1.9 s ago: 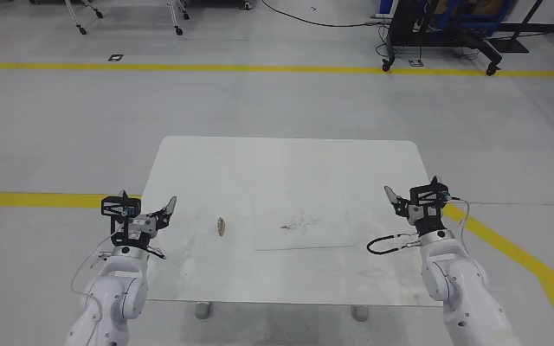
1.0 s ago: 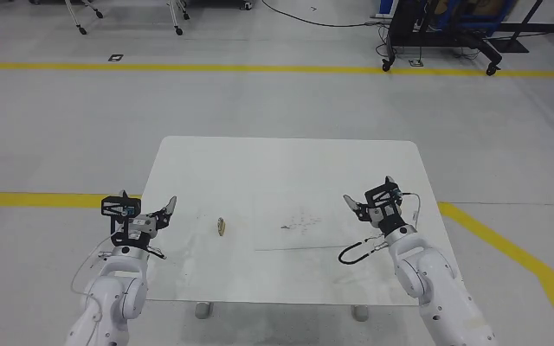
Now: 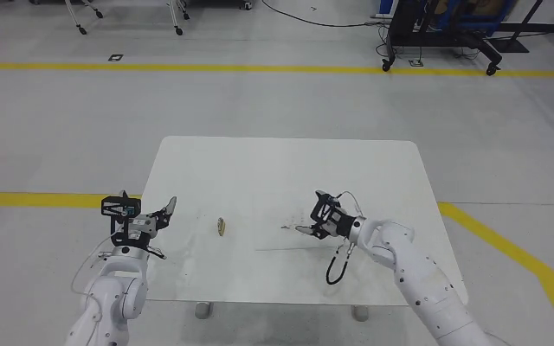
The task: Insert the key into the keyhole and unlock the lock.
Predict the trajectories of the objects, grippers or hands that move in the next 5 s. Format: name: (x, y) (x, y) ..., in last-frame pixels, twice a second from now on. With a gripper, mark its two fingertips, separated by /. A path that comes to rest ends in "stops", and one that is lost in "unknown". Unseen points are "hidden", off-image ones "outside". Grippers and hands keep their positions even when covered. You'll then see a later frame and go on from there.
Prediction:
small metal key: (286, 227) (286, 227) (286, 227) hidden (283, 215) (283, 215) (283, 214) (284, 212) (285, 211) (295, 202) (308, 193)
robot's left gripper: (125, 193)/(181, 199) (125, 193)/(181, 199) (125, 193)/(181, 199) (125, 193)/(181, 199) (125, 193)/(181, 199) (139, 187)/(193, 198) (251, 168)/(282, 206) (249, 180)/(275, 215) (249, 183)/(274, 219) (237, 161)/(270, 194) (229, 156)/(265, 186)
robot's right gripper: (295, 231)/(318, 192) (290, 239)/(291, 211) (283, 238)/(283, 217) (281, 225)/(281, 225) (282, 217)/(282, 217) (282, 217)/(282, 217) (282, 217)/(282, 217) (282, 217)/(282, 217) (282, 215)/(282, 215) (297, 197)/(297, 197) (304, 190)/(304, 190)

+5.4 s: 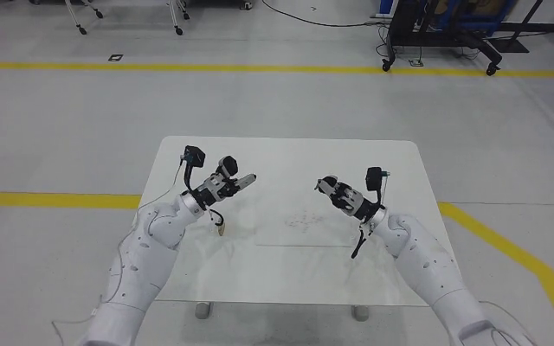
small metal key: (318, 185) (318, 182) (315, 180) (309, 187) (303, 191) (297, 195) (295, 195) stops
robot's left gripper: (235, 161)/(256, 179) (248, 166)/(263, 186) (267, 175)/(271, 191) (276, 182)/(281, 199) (280, 186)/(287, 205) (288, 190)/(293, 202) (292, 194)/(295, 201) (294, 199)/(295, 199) (291, 195)/(291, 195) (291, 193)/(293, 198) (293, 198)/(293, 198)
robot's right gripper: (318, 181)/(318, 181) (320, 177)/(320, 177) (318, 174)/(318, 174) (312, 181)/(312, 180) (309, 183)/(309, 183) (299, 190)/(299, 190) stops

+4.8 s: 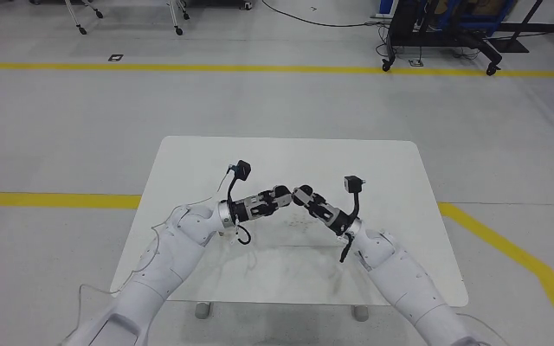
small metal key: (293, 193) (293, 193) (292, 193) (291, 193) (292, 200) (294, 213) (297, 209) (303, 203) stops
robot's left gripper: (291, 195)/(293, 199) (290, 194)/(290, 195) (288, 192)/(288, 192) (286, 191)/(286, 191) (287, 203)/(288, 203) (291, 211)/(291, 211) (291, 209)/(291, 209) (275, 188)/(287, 206) (204, 208)/(239, 231) (204, 219)/(239, 238) (213, 219)/(232, 229)
robot's right gripper: (295, 189)/(295, 189) (295, 190)/(295, 190) (294, 193)/(294, 191) (301, 198)/(302, 190) (305, 208)/(310, 192) (297, 212)/(299, 204) (295, 212)/(296, 212) (306, 201)/(306, 201) stops

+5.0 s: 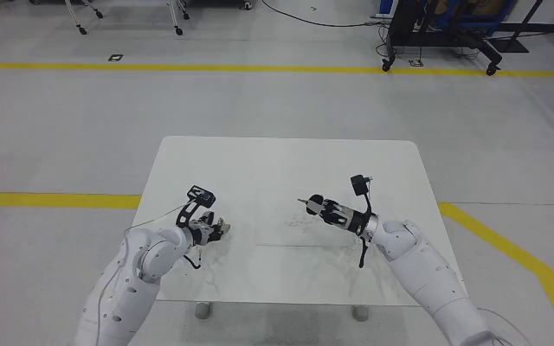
small metal key: (305, 202) (305, 202) (305, 202) (304, 199) (303, 190) (307, 186) (320, 178) (308, 183) (305, 192) (294, 206) (300, 208)
brass padlock: (221, 227) (228, 220) (234, 213) (245, 208) (265, 211) (270, 207) (276, 196) (275, 201) (282, 193) (284, 202) (283, 199)
robot's left gripper: (213, 219)/(232, 229) (225, 224)/(225, 224) (236, 207)/(236, 207) (241, 200)/(242, 200) (269, 200)/(270, 200) (270, 201)/(270, 201) (280, 191)/(280, 191) (284, 197)/(284, 197) (291, 190)/(291, 190) (292, 200)/(292, 199) (290, 196)/(290, 196)
robot's right gripper: (306, 201)/(306, 201) (306, 201)/(306, 201) (306, 201)/(306, 201) (305, 202)/(305, 201) (305, 190)/(305, 190) (307, 186)/(307, 186) (322, 179)/(322, 179) (310, 183)/(310, 183) (306, 192)/(306, 192) (292, 207)/(292, 206) (302, 208)/(302, 208)

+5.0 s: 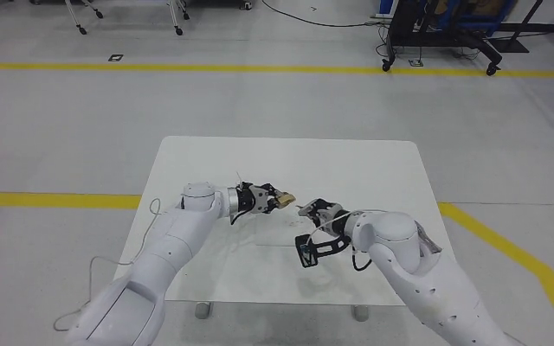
small metal key: (300, 208) (297, 208) (296, 208) (295, 208) (298, 209) (296, 210) (294, 209) (295, 208) (295, 201) (294, 198) (296, 203)
robot's right gripper: (302, 208)/(302, 208) (297, 208)/(297, 208) (297, 209)/(297, 208) (292, 209)/(291, 208) (294, 212)/(294, 212) (293, 211)/(293, 211) (294, 210)/(294, 210) (296, 209)/(296, 204) (304, 229)/(300, 182) (298, 235)/(303, 193) (304, 217)/(304, 217)

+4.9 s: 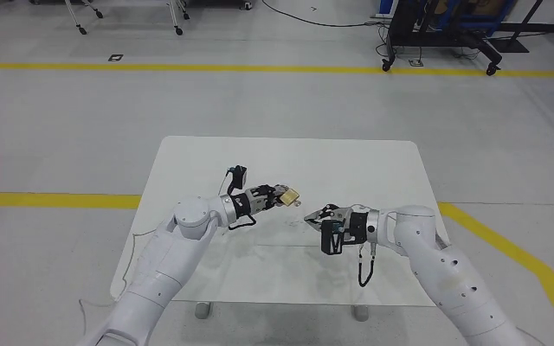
small metal key: (295, 202) (297, 208) (293, 199) (293, 199) (293, 199) (291, 200) (285, 195) (288, 198) (288, 200) (291, 201) (293, 202)
brass padlock: (287, 195) (288, 200) (284, 192) (284, 192) (284, 192) (283, 192) (279, 188) (282, 189) (282, 190) (284, 192) (285, 195)
robot's left gripper: (288, 190)/(288, 190) (290, 195)/(290, 194) (285, 186)/(285, 186) (285, 186)/(286, 186) (286, 187)/(286, 186) (285, 185)/(285, 185) (282, 181)/(282, 180) (286, 183)/(286, 183) (286, 183)/(286, 183) (285, 182)/(285, 182) (280, 180)/(280, 180)
robot's right gripper: (304, 219)/(304, 218) (298, 215)/(298, 214) (298, 209)/(299, 198) (299, 205)/(302, 189) (296, 199)/(297, 194) (294, 198)/(294, 197) (291, 205)/(296, 190) (285, 208)/(290, 193) (286, 200)/(286, 200) (294, 198)/(294, 198) (292, 202)/(301, 189)

